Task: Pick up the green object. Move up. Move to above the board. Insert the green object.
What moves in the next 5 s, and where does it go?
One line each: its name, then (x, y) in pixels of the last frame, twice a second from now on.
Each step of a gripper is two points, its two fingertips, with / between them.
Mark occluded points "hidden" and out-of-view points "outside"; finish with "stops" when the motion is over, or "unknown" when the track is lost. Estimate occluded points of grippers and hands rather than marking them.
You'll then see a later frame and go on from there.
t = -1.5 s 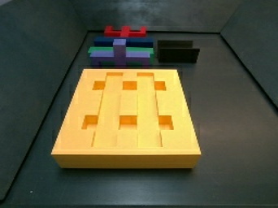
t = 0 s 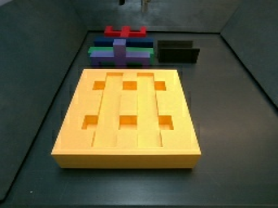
white two-finger robot gripper: (122, 4)/(144, 12) (124, 15)/(137, 22) (125, 25)/(131, 32) (124, 35)/(124, 42) (119, 43)/(118, 50) (118, 46)/(116, 53) (117, 49)/(115, 56) (116, 49)/(113, 56) (113, 49)/(110, 57) (111, 51)/(108, 59) (109, 53)/(106, 61)

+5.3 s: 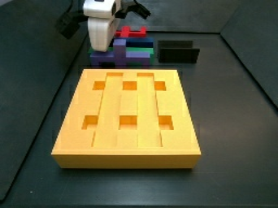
green rectangular bar: (121, 56) (120, 55) (120, 54) (120, 54) (120, 48) (119, 39) hidden hidden hidden hidden hidden
white two-finger robot gripper: (108, 54)/(105, 63) (106, 54)/(104, 61) (105, 54)/(103, 60) (105, 55)/(103, 60) (105, 48)/(103, 54) (106, 38)/(104, 43) outside outside outside outside outside

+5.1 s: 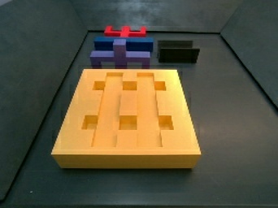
green rectangular bar: hidden hidden hidden (116, 10) (118, 51) (113, 82) (110, 95) (104, 102) (103, 103) (105, 103) (106, 104)
white two-finger robot gripper: outside outside outside outside (101, 59)/(135, 60) (97, 92)/(126, 93) (96, 106)/(123, 107) (89, 114)/(116, 115) (89, 115)/(115, 116) (91, 116)/(116, 117) (92, 116)/(117, 117)

